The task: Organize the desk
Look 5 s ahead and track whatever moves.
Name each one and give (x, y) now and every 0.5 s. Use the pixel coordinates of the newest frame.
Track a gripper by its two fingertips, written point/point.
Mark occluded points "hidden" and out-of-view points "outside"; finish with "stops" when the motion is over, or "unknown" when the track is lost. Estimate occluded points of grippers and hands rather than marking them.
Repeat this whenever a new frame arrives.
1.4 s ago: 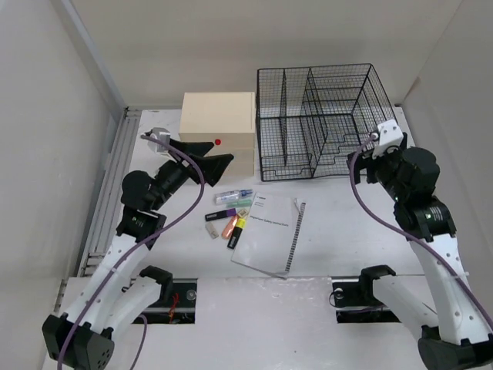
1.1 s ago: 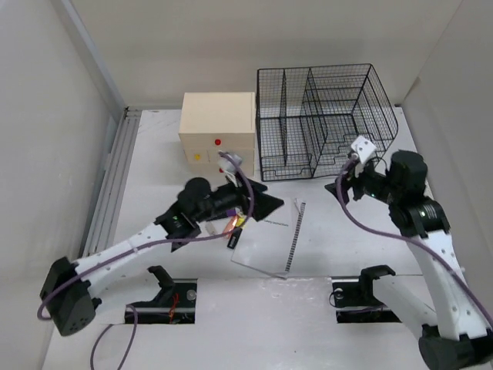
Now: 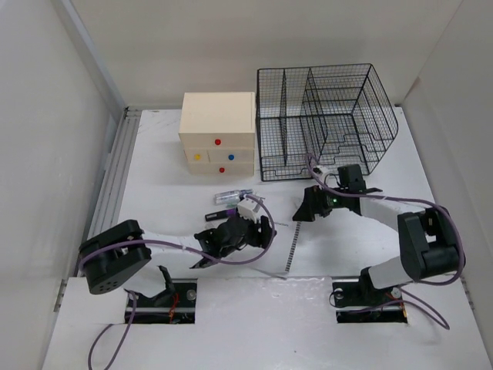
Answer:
white spiral notebook: (268, 234) (272, 227) (276, 219) (285, 171) (297, 103) (305, 94) (310, 87) (299, 100) (302, 100) (296, 105) (301, 103)
robot's left gripper: (262, 224)/(276, 230) (272, 232)/(273, 232) (274, 231)/(286, 236) (262, 197)/(278, 206) (237, 204)/(254, 212) (235, 207)/(252, 214) stops
robot's right gripper: (292, 218)/(303, 212) (283, 223)/(293, 217) (284, 220)/(285, 220) (293, 169)/(294, 168) (309, 96)/(310, 96) (313, 91)/(314, 91) (324, 82)/(325, 82) (304, 97)/(305, 97) (305, 97)/(306, 97) (300, 103)/(301, 103) (302, 102)/(303, 102)

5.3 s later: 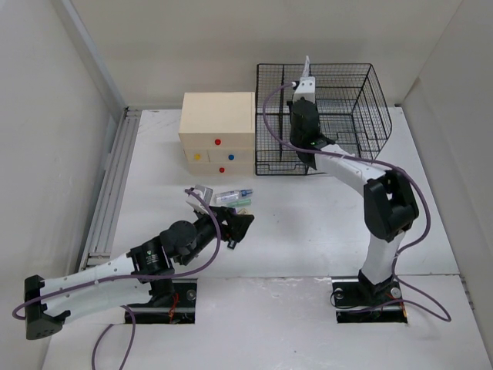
white spiral notebook: (302, 106) (296, 112) (293, 117) stops
robot's left gripper: (233, 208)/(252, 215) (233, 208)/(252, 215) (230, 206)/(248, 213) (222, 206)/(241, 211) (212, 179)/(218, 177) (201, 149)/(217, 144) (214, 145)/(226, 142) (217, 144)/(222, 143) (218, 145)/(222, 144) (221, 161)/(224, 160) (219, 176)/(237, 173)
robot's right gripper: (304, 103)/(305, 103) (293, 115)/(301, 114) (291, 103)/(315, 101) (300, 99)/(324, 97) (288, 104)/(288, 104) (282, 138)/(285, 132) (281, 140)/(284, 134) (280, 141)/(284, 135) (280, 142)/(283, 135) (280, 146)/(283, 140) (266, 172)/(270, 154)

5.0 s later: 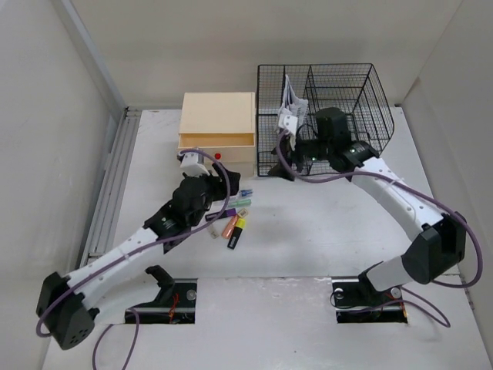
robot's left gripper: (219, 176)/(237, 173) (176, 179)/(186, 174) (171, 183)/(182, 178) (162, 187)/(174, 181) stops
robot's right gripper: (266, 172)/(270, 154) (240, 225)/(236, 217) (223, 201)/(221, 192) (220, 201)/(219, 191) (224, 206)/(223, 194) (226, 211)/(224, 204) (201, 167)/(201, 157) (212, 139)/(214, 130) (217, 139)/(219, 129) (216, 142)/(216, 142) (217, 165)/(217, 165)

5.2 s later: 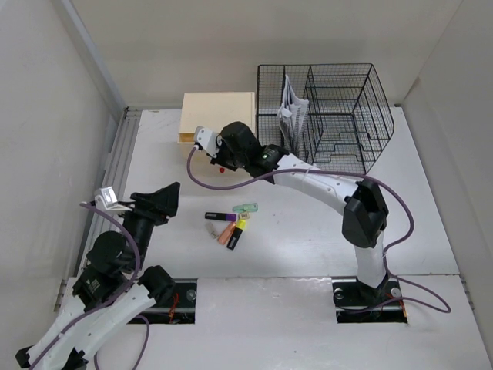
robot's left gripper: (165, 188)/(177, 182) (186, 188)/(197, 181) (196, 178)/(200, 174) (196, 164)/(206, 156) (194, 161)/(201, 155) (194, 164)/(200, 159) (189, 159)/(195, 154) (189, 159)/(194, 154) (190, 160)/(196, 155) (197, 158)/(199, 156) (197, 172)/(200, 170)
robot's right gripper: (222, 153)/(222, 153) (225, 138)/(225, 138) (232, 131)/(236, 124) (250, 126)/(253, 121) (252, 128)/(255, 123) (252, 132)/(255, 126) (251, 132)/(254, 127) (252, 132)/(255, 127) (252, 132)/(255, 127) (252, 134)/(255, 128) (251, 137)/(253, 131)

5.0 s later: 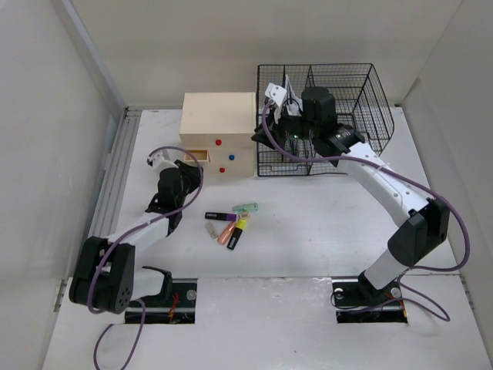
black highlighter with purple cap: (220, 217) (220, 217) (220, 217) (220, 217) (220, 217) (219, 215) (204, 194) (192, 173) (191, 165) (190, 156) (190, 157)
robot's left gripper: (197, 170)/(200, 168) (191, 189)/(204, 178) (178, 175)/(181, 172) (143, 182)/(160, 173) (142, 185)/(160, 176) (141, 187)/(159, 178) stops
robot's right gripper: (251, 137)/(254, 131) (244, 151)/(248, 138) (227, 194)/(227, 186) (225, 220)/(224, 211) (223, 224)/(223, 211) (222, 219)/(222, 214) (220, 219)/(219, 213) (194, 175)/(195, 167) (190, 162)/(190, 155) stops

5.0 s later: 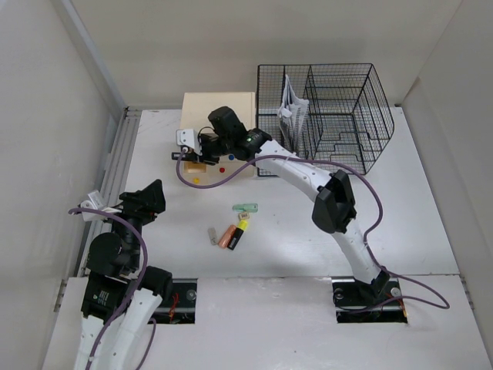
black highlighter with purple cap: (190, 157) (190, 159) (192, 163) (195, 168) (195, 168) hidden hidden (202, 163) stops
black highlighter with yellow cap: (237, 235) (237, 235) (237, 235) (237, 235) (237, 235) (237, 235) (237, 235) (237, 235) (237, 235) (237, 235) (229, 224)
orange highlighter: (227, 236) (227, 236) (227, 236) (227, 236) (227, 236) (227, 236) (227, 236) (227, 236) (227, 236) (227, 236) (211, 231)
grey eraser: (213, 236) (213, 236) (213, 236) (213, 236) (213, 236) (213, 236) (213, 236) (213, 236) (213, 236) (213, 236) (203, 228)
robot's right gripper: (192, 161)/(192, 155) (193, 163)/(192, 156) (193, 167)/(192, 153) (186, 164)/(186, 164) (175, 173)/(175, 173) (176, 170)/(176, 170) (177, 172)/(177, 172) (219, 217)/(215, 211) (246, 233)/(239, 225) (244, 233)/(238, 225) (237, 224)/(235, 221)

